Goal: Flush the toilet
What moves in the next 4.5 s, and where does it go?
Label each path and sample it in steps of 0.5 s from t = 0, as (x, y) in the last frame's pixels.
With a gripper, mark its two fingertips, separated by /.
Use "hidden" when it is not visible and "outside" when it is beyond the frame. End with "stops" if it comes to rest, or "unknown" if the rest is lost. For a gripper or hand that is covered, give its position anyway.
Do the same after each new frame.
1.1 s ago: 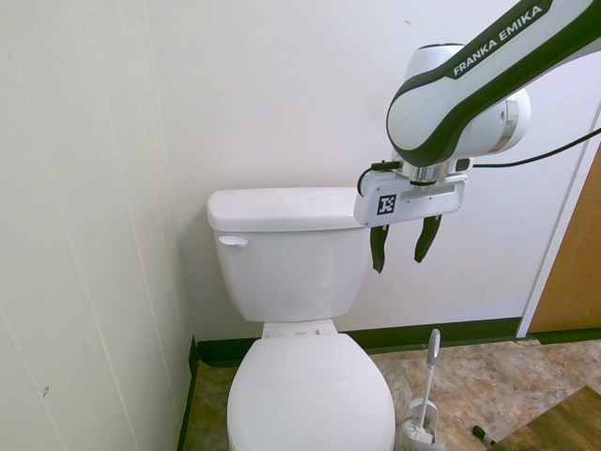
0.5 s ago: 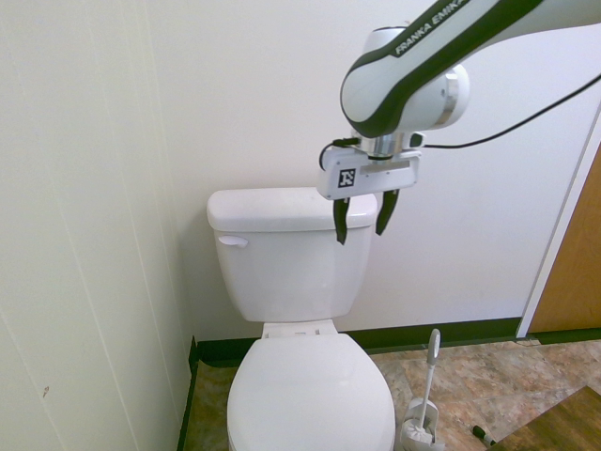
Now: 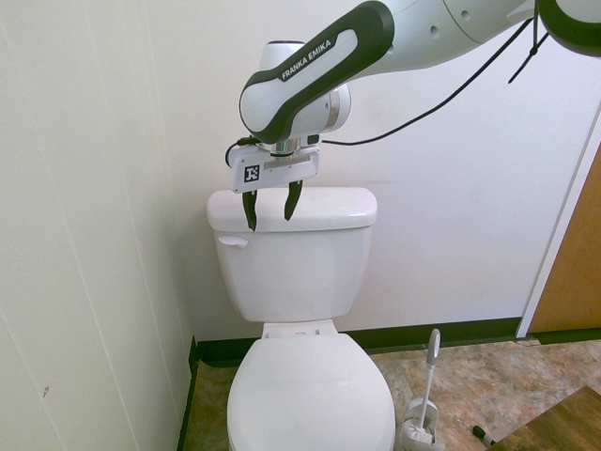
robot gripper: (254, 230)/(287, 220) (239, 231)/(272, 220) (223, 230)/(243, 223) (224, 232)/(233, 229) (227, 232)/(229, 231) (228, 241)/(230, 240) (229, 248)/(231, 247) (227, 253)/(229, 252) (229, 241)/(232, 240) (245, 213)/(247, 212)

